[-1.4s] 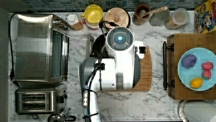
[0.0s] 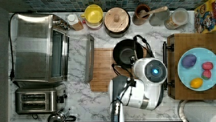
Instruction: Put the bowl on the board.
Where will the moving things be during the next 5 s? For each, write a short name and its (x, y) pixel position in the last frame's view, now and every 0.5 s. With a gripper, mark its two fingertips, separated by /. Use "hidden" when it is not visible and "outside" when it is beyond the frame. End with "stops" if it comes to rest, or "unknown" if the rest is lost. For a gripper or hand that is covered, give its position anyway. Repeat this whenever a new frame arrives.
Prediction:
black bowl: (128, 54) (137, 61) (143, 63) (142, 63) (141, 66) stops
gripper: (137, 68)/(136, 65) (147, 79)/(147, 77) (148, 77)/(148, 74) (146, 76)/(146, 74) (145, 81)/(145, 73) (146, 81)/(145, 72) (143, 83)/(142, 74) stops

